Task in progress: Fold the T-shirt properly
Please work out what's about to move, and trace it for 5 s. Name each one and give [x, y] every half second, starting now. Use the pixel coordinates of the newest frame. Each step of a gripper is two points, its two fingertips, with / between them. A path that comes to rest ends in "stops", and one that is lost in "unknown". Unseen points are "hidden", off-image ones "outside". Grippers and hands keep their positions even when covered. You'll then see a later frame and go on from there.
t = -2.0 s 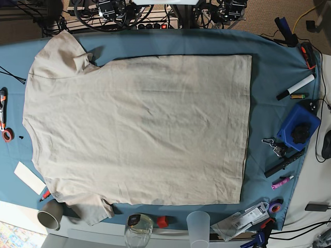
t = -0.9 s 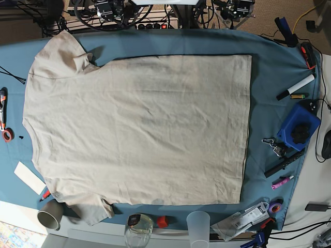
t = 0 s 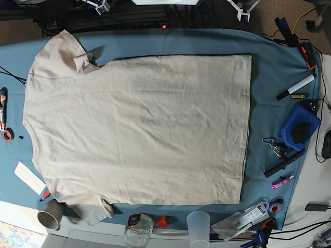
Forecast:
robot's left gripper: [234, 6]/[234, 6] [241, 4]/[241, 4] [246, 13]/[246, 13] [247, 17]/[246, 16] [247, 17]/[246, 16] [247, 16]/[246, 16] [247, 16]/[246, 16] [247, 20]/[247, 20] [249, 30]/[249, 30] [255, 58]/[245, 57] [259, 69]/[243, 69]
robot's right gripper: outside [94, 5]/[94, 5] [70, 29]/[69, 30] [73, 35]/[58, 41] [56, 46]/[41, 49] [53, 42]/[43, 40] [50, 48]/[41, 46] [60, 55]/[52, 52] [69, 45]/[64, 42] stops

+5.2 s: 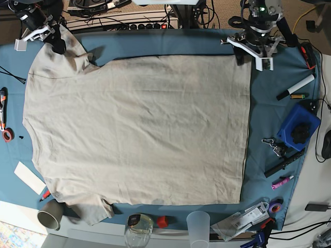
beige T-shirt: [132, 130] [132, 130] [134, 120] [136, 107] [137, 100] [138, 102] [137, 110] [136, 115] [136, 118] [136, 121] [136, 124]
black cable ties: [12, 75] [12, 75] [12, 73] [12, 70] [13, 67] stops
robot's left gripper: [254, 65]/[239, 66] [240, 68]/[236, 68] [236, 64]/[234, 64] [242, 53]/[240, 53] [260, 38]/[259, 38] [258, 50]/[257, 50] [258, 67]/[257, 67] [260, 89]/[259, 89] [247, 105]/[246, 105] [245, 120]/[244, 120] [245, 121]/[244, 121]
robot's right gripper: [69, 45]/[63, 42] [68, 41]/[67, 41] [66, 39]/[66, 39] [49, 24]/[48, 24] [44, 14]/[44, 14] [42, 31]/[42, 30] [31, 48]/[31, 48] [39, 69]/[39, 69] [45, 86]/[45, 86] [41, 97]/[41, 97] [48, 107]/[47, 107]

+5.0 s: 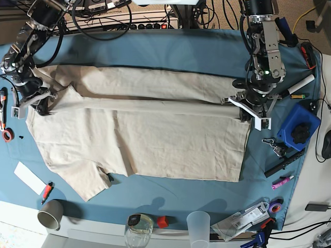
robot's left gripper: [245, 121]/[244, 121] [246, 121]/[244, 121] [245, 125]/[244, 125] [246, 130]/[235, 131] [246, 129]/[235, 129] [254, 110]/[236, 109] [253, 101]/[234, 99] [253, 86]/[234, 84] [253, 86]/[234, 84] [254, 93]/[238, 91] [256, 99]/[240, 99]
robot's right gripper: [48, 107]/[47, 107] [49, 114]/[48, 114] [45, 114]/[45, 114] [47, 117]/[42, 115] [24, 131]/[17, 128] [26, 112]/[20, 110] [14, 85]/[9, 82] [16, 81]/[7, 76] [36, 82]/[29, 77] [43, 84]/[36, 79] [43, 83]/[37, 78]

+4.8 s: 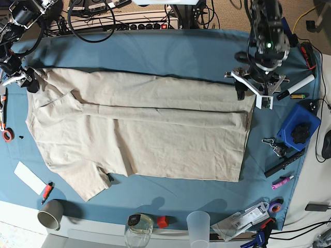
beige T-shirt: [134, 126] [134, 126] [133, 122] [133, 106] [133, 100] stops
robot's left gripper: [256, 102]/[239, 101] [251, 100]/[248, 101] [247, 90]/[245, 90] [256, 70]/[255, 70] [255, 63]/[254, 63] [263, 64]/[252, 65] [270, 96]/[258, 96] [250, 100]/[239, 99] [239, 101]/[227, 99] stops
robot's right gripper: [43, 82]/[36, 78] [43, 79]/[42, 78] [40, 72]/[39, 72] [29, 63]/[28, 63] [30, 59]/[29, 59] [26, 70]/[22, 69] outside [16, 143]/[10, 142] [25, 153]/[19, 151] [53, 148]/[48, 146] [57, 134]/[53, 133]

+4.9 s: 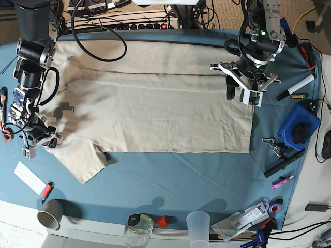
robot's left gripper: [239, 102]/[227, 100] [239, 102]/[227, 100] [239, 102]/[227, 100] [239, 102]/[227, 100] [239, 102]/[227, 100] [239, 104]/[227, 102] [239, 104]/[227, 102] [239, 104]/[227, 102] [235, 118]/[234, 118] [245, 148]/[244, 148] [251, 155]/[241, 154]
robot's right gripper: [58, 136]/[53, 134] [54, 126]/[54, 126] [44, 110]/[44, 110] [37, 108]/[37, 108] [27, 127]/[17, 127] [47, 144]/[38, 143] [57, 138]/[48, 136] [57, 135]/[56, 135] [60, 132]/[60, 132] [53, 134]/[53, 134] [54, 133]/[53, 133]

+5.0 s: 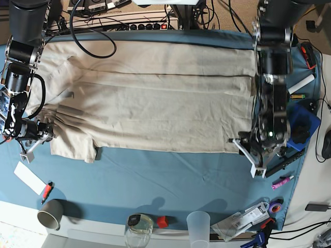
beige T-shirt: [136, 97] [136, 97] [136, 97] [136, 97] [134, 95] [136, 96] [136, 93] [137, 88] [139, 79] [138, 77] [138, 76]
robot's left gripper: [251, 155]/[241, 154] [246, 150]/[236, 150] [241, 147]/[240, 147] [235, 145]/[234, 145] [224, 140]/[223, 140] [243, 147]/[242, 146] [241, 145]/[240, 145] [247, 121]/[246, 121] [261, 113]/[260, 113] [259, 100]/[258, 99] [261, 96]/[260, 95]
robot's right gripper: [54, 133]/[53, 133] [54, 132]/[54, 132] [55, 136]/[55, 136] [51, 138]/[51, 137] [49, 126]/[49, 126] [49, 128]/[49, 128] [41, 135]/[41, 135] [43, 129]/[43, 128] [30, 111]/[30, 111] [25, 92]/[25, 92] [27, 73]/[27, 72]

